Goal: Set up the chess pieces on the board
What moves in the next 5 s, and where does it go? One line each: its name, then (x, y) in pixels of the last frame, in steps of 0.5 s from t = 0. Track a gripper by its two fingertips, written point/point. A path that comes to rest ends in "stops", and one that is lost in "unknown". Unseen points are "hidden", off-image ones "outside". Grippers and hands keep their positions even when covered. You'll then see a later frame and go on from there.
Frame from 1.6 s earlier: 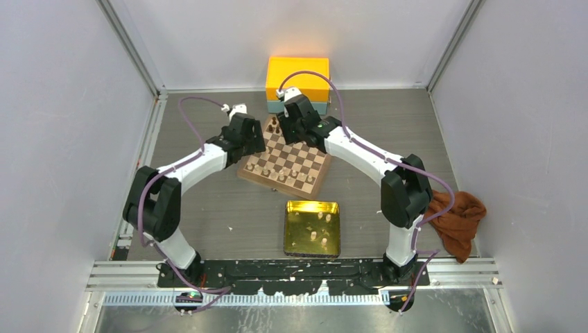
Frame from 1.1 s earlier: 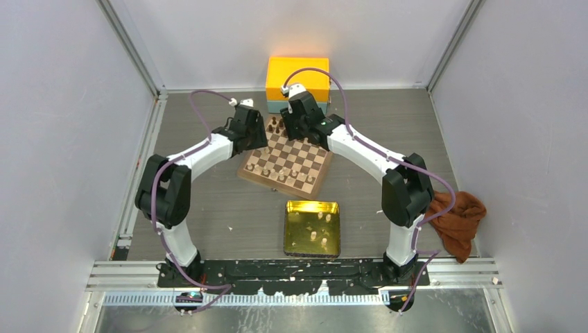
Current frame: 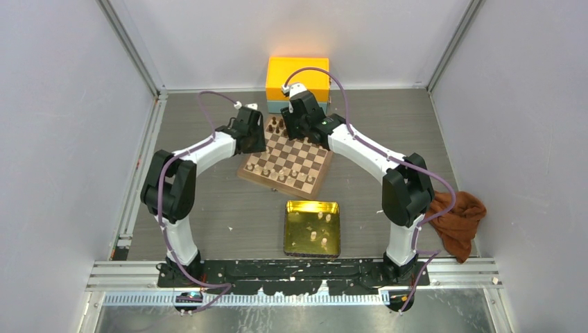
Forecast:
robot's left gripper: (256, 149)/(264, 148) (257, 149)/(264, 148) (260, 148)/(263, 147) (260, 148)/(263, 147) (257, 144)/(259, 144) (252, 151)/(254, 151) stops

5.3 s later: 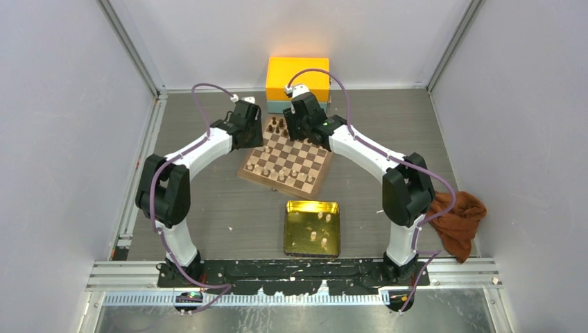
light wooden pawn: (267, 149) (267, 149) (267, 149) (267, 149) (267, 149) (267, 149) (264, 153) (262, 157) (262, 160) stops
robot's left gripper: (251, 143)/(260, 143) (258, 140)/(269, 140) (263, 143)/(271, 143) (264, 145)/(271, 145) (265, 147)/(271, 147) (266, 147)/(269, 147) (263, 148)/(266, 148) (259, 157)/(262, 157) stops
robot's right gripper: (292, 131)/(301, 128) (301, 122)/(312, 120) (304, 122)/(314, 120) (305, 120)/(315, 119) (305, 122)/(316, 120) (306, 122)/(316, 121) stops

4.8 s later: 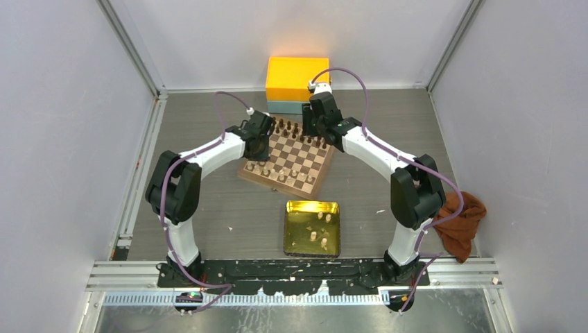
robot's left gripper: (261, 159)/(264, 159) (259, 159)/(264, 159) (262, 141)/(268, 141) (255, 133)/(262, 133) (246, 146)/(254, 145) (248, 149)/(256, 148) stops
robot's right gripper: (306, 126)/(316, 125) (305, 126)/(316, 125) (306, 126)/(316, 125) (307, 129)/(318, 127) (310, 184)/(322, 181) (308, 227)/(319, 223) (313, 232)/(325, 231) (309, 235)/(320, 234) stops

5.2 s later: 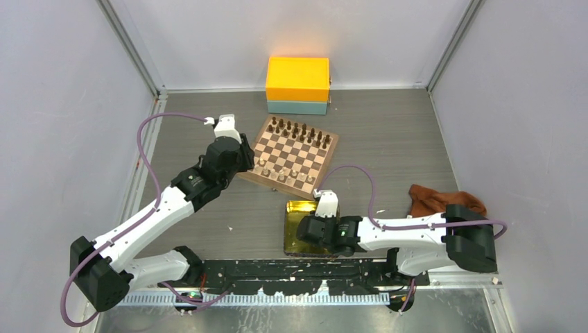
robot's right gripper: (312, 233)/(317, 233) (314, 229)/(318, 228) (312, 210)/(316, 209) (314, 187)/(318, 185) (301, 183)/(304, 181) (295, 182)/(298, 180) stops

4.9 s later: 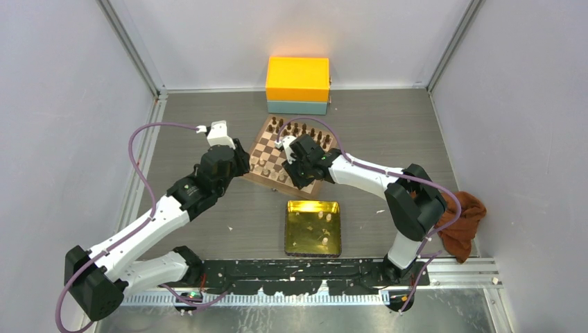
robot's right gripper: (295, 183)/(300, 179) (295, 182)/(300, 177) (297, 173)/(303, 169) (308, 206)/(315, 202) (319, 228)/(328, 227) (319, 238)/(327, 237) (322, 240)/(331, 240) (322, 241)/(331, 241) (323, 240)/(332, 240) (325, 238)/(329, 238) (323, 234)/(327, 233)

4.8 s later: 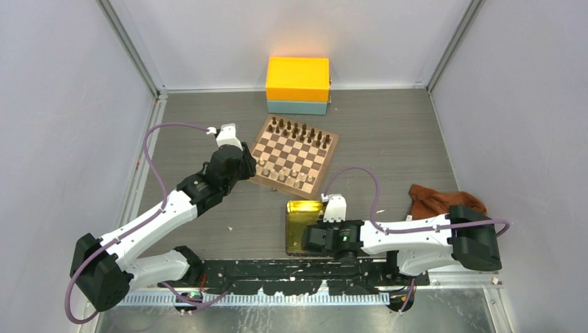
robot's left gripper: (248, 161)/(255, 160) (248, 161)/(255, 160) (248, 162)/(255, 161) (247, 162)/(254, 161) (245, 162)/(257, 161) (239, 162)/(262, 160) stops
robot's right gripper: (325, 236)/(329, 236) (321, 228)/(325, 227) (324, 206)/(328, 206) (315, 192)/(319, 191) (307, 187)/(311, 186) stops

